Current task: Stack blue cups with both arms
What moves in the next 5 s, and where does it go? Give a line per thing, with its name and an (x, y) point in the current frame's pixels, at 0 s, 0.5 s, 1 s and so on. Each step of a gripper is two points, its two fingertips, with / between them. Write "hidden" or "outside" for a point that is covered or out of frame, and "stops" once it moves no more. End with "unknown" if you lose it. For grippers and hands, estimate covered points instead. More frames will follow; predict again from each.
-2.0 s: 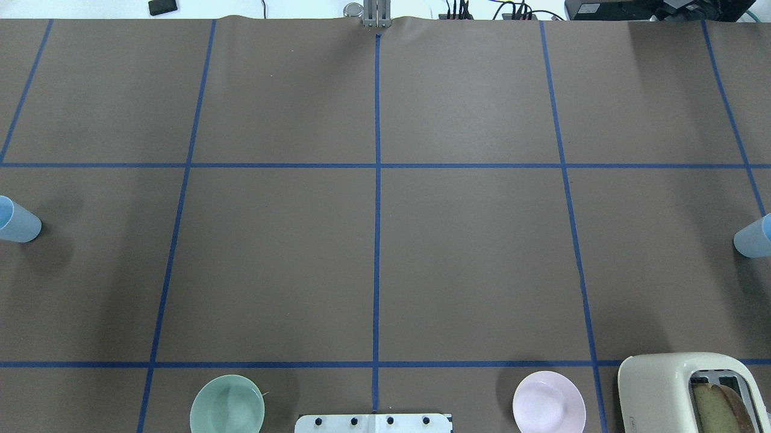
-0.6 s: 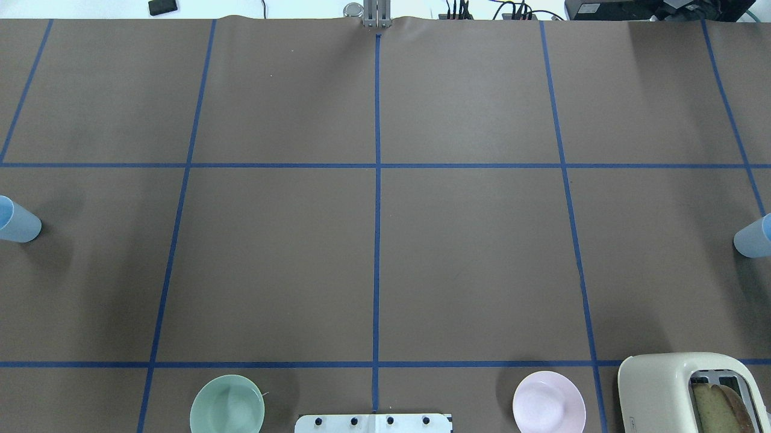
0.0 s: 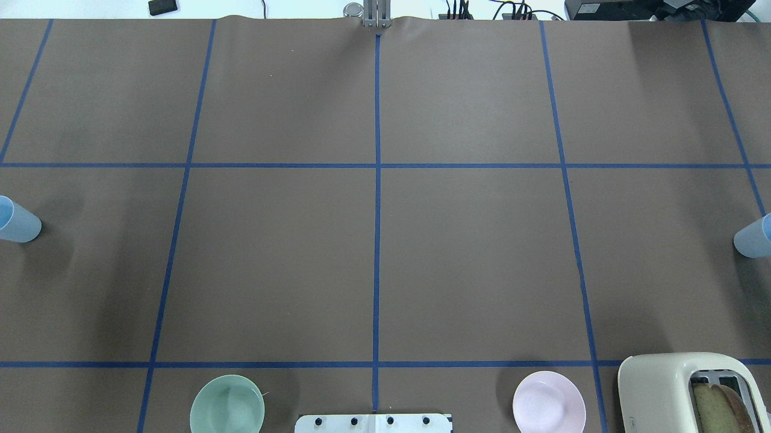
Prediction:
light blue cup: (13, 219) (13, 219) (13, 219) (13, 219) (13, 219) (13, 219) (14, 220) (31, 201) (69, 163) (164, 142) (260, 166)
robot's left gripper: outside outside outside outside outside outside outside outside (42, 166)/(43, 166) (141, 148)/(142, 147) (240, 173)/(242, 173)

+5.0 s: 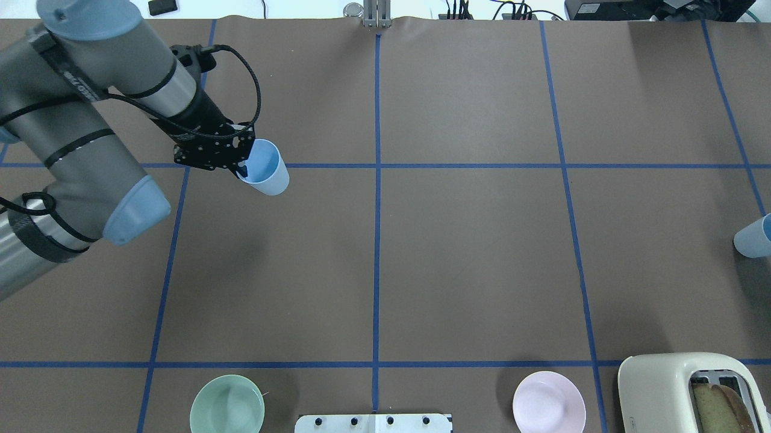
light blue cup: (263, 167) (303, 182) (329, 195) (347, 207) (362, 213) (369, 218) stops
light blue cup: (759, 236) (759, 236) (759, 236) (758, 231) (755, 225) (748, 211) (742, 192) (735, 167) (683, 144) (578, 146) (476, 166)
robot's left gripper: (243, 174)/(244, 173) (294, 191)/(295, 191) (309, 202)/(310, 202) (327, 212)/(328, 212) (343, 218)/(345, 217) (353, 223)/(354, 222) (355, 225)/(356, 224) (353, 224)/(365, 221) (330, 210)/(373, 198) (279, 187)/(324, 177) (210, 153)/(257, 152)
robot's right gripper: outside outside outside outside outside outside (766, 179)/(767, 178) (762, 156)/(762, 156) (719, 130)/(720, 129) (602, 132)/(603, 132) (480, 167)/(482, 166)

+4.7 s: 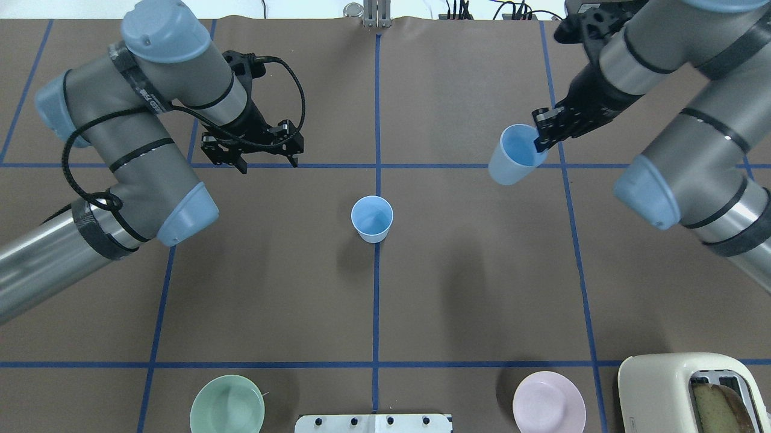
light blue cup: (517, 154) (438, 177) (382, 196) (372, 204) (372, 207) (372, 218) stops
robot's left gripper: (249, 169)/(295, 163) (182, 149)/(228, 151) (146, 148)/(192, 154) (142, 148)/(188, 154) (142, 148)/(188, 154) (141, 148)/(187, 154) (102, 127)/(148, 137) (32, 108)/(77, 123) outside/(17, 118) outside outside
robot's right gripper: (540, 147)/(541, 147) (439, 178)/(441, 178) (400, 194)/(401, 194) (393, 199)/(394, 199) (393, 200)/(394, 200) (378, 200)/(409, 198) (391, 182)/(440, 180) (447, 128)/(497, 128) (545, 79)/(596, 77) (649, 84)/(701, 77) (756, 104)/outside

